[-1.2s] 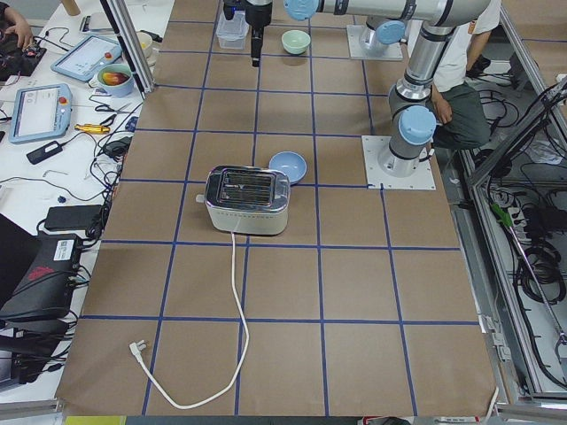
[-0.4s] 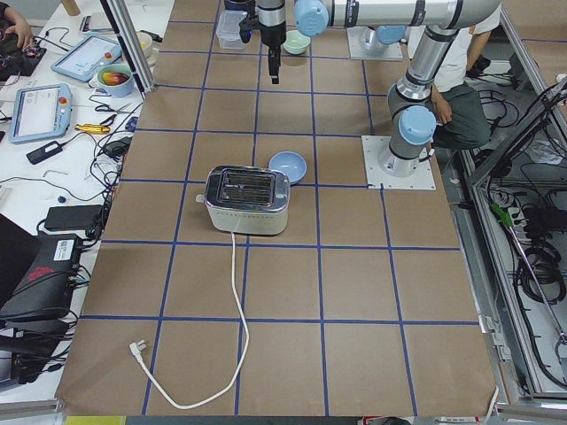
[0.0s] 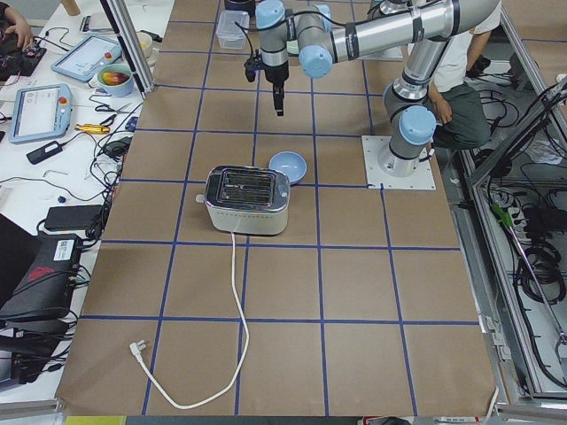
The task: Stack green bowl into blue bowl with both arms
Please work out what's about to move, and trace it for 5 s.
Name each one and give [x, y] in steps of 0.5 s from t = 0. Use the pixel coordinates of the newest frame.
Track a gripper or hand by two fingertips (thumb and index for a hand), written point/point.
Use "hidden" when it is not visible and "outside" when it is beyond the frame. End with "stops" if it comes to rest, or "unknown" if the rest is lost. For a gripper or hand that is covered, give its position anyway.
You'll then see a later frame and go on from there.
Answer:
blue bowl: [288, 167] [288, 167] [286, 164] [279, 149] [270, 125] [266, 96] [267, 84] stops
left gripper: [280, 116]/[280, 110] [285, 142]/[285, 136] [287, 157]/[287, 151] [279, 140]/[279, 136] [271, 115]/[271, 112] [266, 86]/[266, 83] [265, 74]/[265, 71] [259, 76]/[259, 73] [254, 79]/[254, 74] [253, 76]/[253, 70] [261, 61]/[261, 56]

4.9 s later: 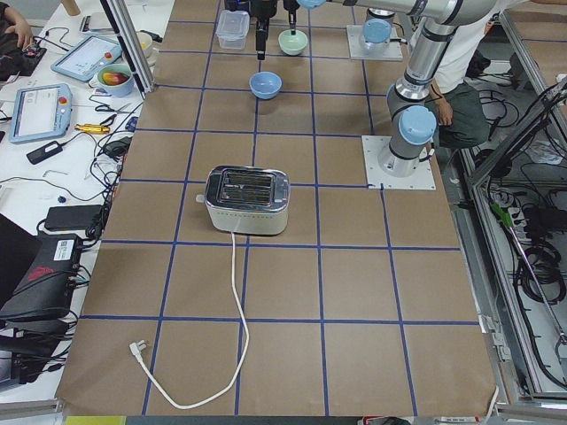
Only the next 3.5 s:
green bowl: [293, 42] [275, 40] [268, 56] [265, 70] [265, 76] [265, 81] stops
right gripper: [293, 35]/[293, 33] [275, 33]/[275, 30] [270, 49]/[270, 46] [267, 57]/[267, 54] [262, 46]/[262, 43] [258, 36]/[258, 33] stops
human hand on the right: [439, 119]/[445, 127] [440, 121]/[445, 130] [443, 121]/[447, 131] [449, 128]/[454, 137] [462, 144]/[467, 154] [473, 161]/[479, 171] [480, 189]/[484, 199] [474, 189]/[475, 200]

